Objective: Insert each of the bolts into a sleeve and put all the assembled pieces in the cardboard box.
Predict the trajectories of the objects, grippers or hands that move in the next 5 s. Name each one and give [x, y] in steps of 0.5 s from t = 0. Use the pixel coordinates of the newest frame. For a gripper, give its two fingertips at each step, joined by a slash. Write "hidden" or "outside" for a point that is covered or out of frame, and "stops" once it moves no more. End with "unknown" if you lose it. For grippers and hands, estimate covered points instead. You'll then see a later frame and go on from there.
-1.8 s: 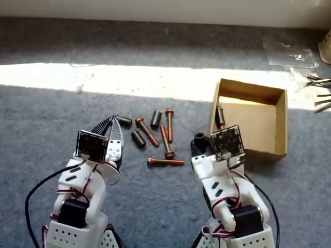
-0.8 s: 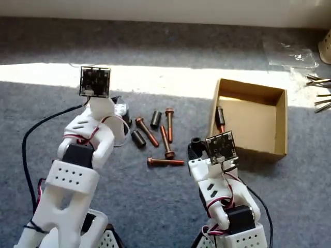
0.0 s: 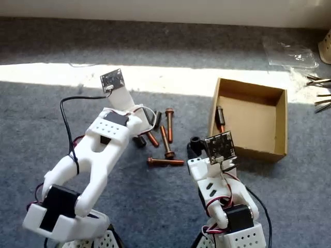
black metal sleeve: [195, 144] [195, 144] [195, 144] [195, 144] [195, 144] [195, 144] [195, 144] [195, 144] [195, 144] [195, 144] [188, 147]
copper-coloured bolt: [147, 131] [147, 131] [147, 131] [147, 131] [147, 131] [147, 131] [147, 131] [147, 132] [144, 133] [141, 132] [138, 124]
left gripper: [133, 122]/[144, 118] [134, 124]/[146, 119] [135, 126]/[149, 120] [136, 126]/[149, 120] [135, 128]/[148, 123] [134, 130]/[146, 124] [133, 130]/[145, 124] [136, 131]/[146, 125] [136, 130]/[145, 125] [136, 126]/[144, 125] [134, 117]/[142, 117]
right gripper: [189, 145]/[202, 141] [189, 145]/[202, 141] [189, 145]/[202, 141] [189, 145]/[202, 141] [189, 145]/[202, 141] [189, 145]/[202, 141] [189, 145]/[202, 141] [189, 145]/[202, 141] [189, 145]/[202, 141] [189, 145]/[202, 141] [181, 149]/[193, 144]

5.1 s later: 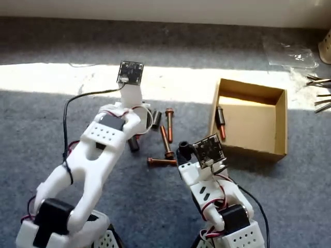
black metal sleeve: [185, 148] [173, 143] [154, 143] stops
copper-coloured bolt: [138, 122] [124, 102] [113, 102] [114, 100] [124, 101] [140, 106] [141, 105] [140, 106] [143, 109] [144, 110] [148, 116]
left gripper: [133, 114]/[142, 115] [119, 97]/[128, 98] [108, 98]/[119, 99] [108, 98]/[121, 98] [119, 100]/[132, 102] [134, 103]/[148, 106] [135, 103]/[149, 105] [134, 104]/[149, 106] [137, 107]/[152, 109] [138, 108]/[152, 110] [142, 114]/[155, 116]
right gripper: [178, 150]/[190, 145] [167, 144]/[178, 137] [146, 143]/[158, 136] stops

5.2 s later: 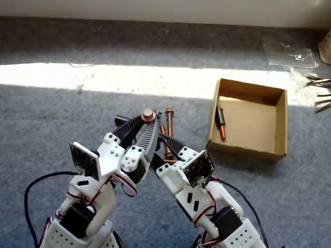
black metal sleeve: [154, 142] [154, 142] [153, 142] [152, 141] [152, 141] [153, 143] [153, 143] [166, 141] [186, 137] [216, 129] [232, 115]
copper-coloured bolt: [149, 118] [150, 125] [151, 128] [150, 131] [150, 133] [153, 142] [153, 143] [166, 140] [186, 135] [216, 128] [232, 116]
left gripper: [143, 116]/[156, 118] [145, 122]/[157, 124] [146, 123]/[159, 126] [144, 122]/[168, 126] [144, 121]/[170, 128] [138, 114]/[163, 123] [124, 104]/[149, 110] [111, 107]/[123, 110] [103, 112]/[106, 112] [105, 117]/[108, 117] [105, 120]/[108, 120]
right gripper: [146, 141]/[158, 134] [146, 142]/[159, 134] [146, 142]/[159, 134] [146, 142]/[158, 134] [146, 142]/[158, 134] [145, 142]/[158, 135] [145, 142]/[158, 135] [159, 140]/[172, 134] [179, 136]/[192, 130] [207, 127]/[222, 123] [225, 114]/[239, 112]

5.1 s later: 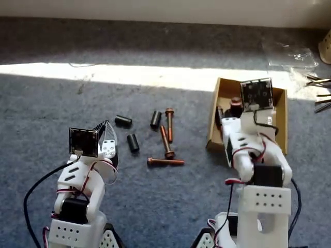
black metal sleeve: [236, 111] hidden hidden hidden [232, 117] hidden [229, 117] stops
copper-coloured bolt: [236, 113] [233, 117] [233, 121] [233, 124] [232, 122] hidden [230, 123] stops
left gripper: [105, 121]/[108, 121] [105, 121]/[108, 121] [105, 121]/[108, 121] [105, 121]/[108, 121] [103, 121]/[106, 121] [94, 120]/[96, 120] [90, 120]/[93, 120] [81, 123]/[83, 122] [69, 124]/[72, 124] stops
right gripper: [229, 111]/[243, 109] [227, 113]/[238, 111] [227, 116]/[238, 114] [226, 115]/[240, 114] [224, 102]/[239, 100] [195, 100]/[212, 95] [173, 131]/[187, 124] [154, 146]/[166, 137] [141, 138]/[154, 129] [127, 135]/[142, 127] [125, 137]/[141, 131]

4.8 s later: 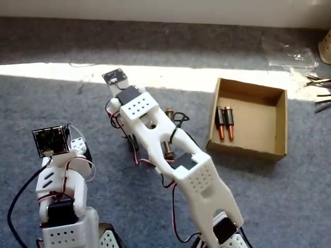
black metal sleeve: [133, 143] [133, 143] [133, 143] [132, 144] [130, 145] [129, 146] [129, 147] [128, 147] [130, 114] [153, 114] [181, 124]
right gripper: [125, 136]/[141, 130] [124, 137]/[141, 131] [120, 141]/[139, 138] [119, 146]/[138, 143] [120, 149]/[138, 144] [121, 148]/[135, 144] [121, 148]/[134, 144] [122, 149]/[133, 145] [123, 115]/[136, 111] [146, 116]/[159, 111] [174, 125]/[188, 121]

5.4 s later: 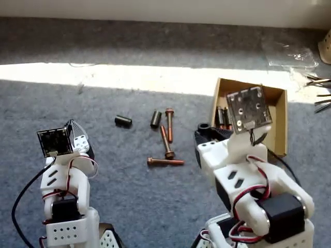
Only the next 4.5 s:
black metal sleeve: [204, 131] [197, 138] [193, 141] [193, 143] [192, 144] [198, 141] stops
left gripper: [69, 120]/[72, 120] [90, 119]/[93, 119] [112, 119]/[115, 119] [134, 119]/[138, 120] [154, 114]/[160, 116] [160, 112]/[169, 114] [165, 111]/[175, 113] [165, 115]/[175, 116] stops
right gripper: [196, 133]/[212, 129] [189, 138]/[203, 133] [186, 141]/[199, 137] [186, 143]/[199, 139] [185, 144]/[198, 140] [191, 141]/[204, 138] stops

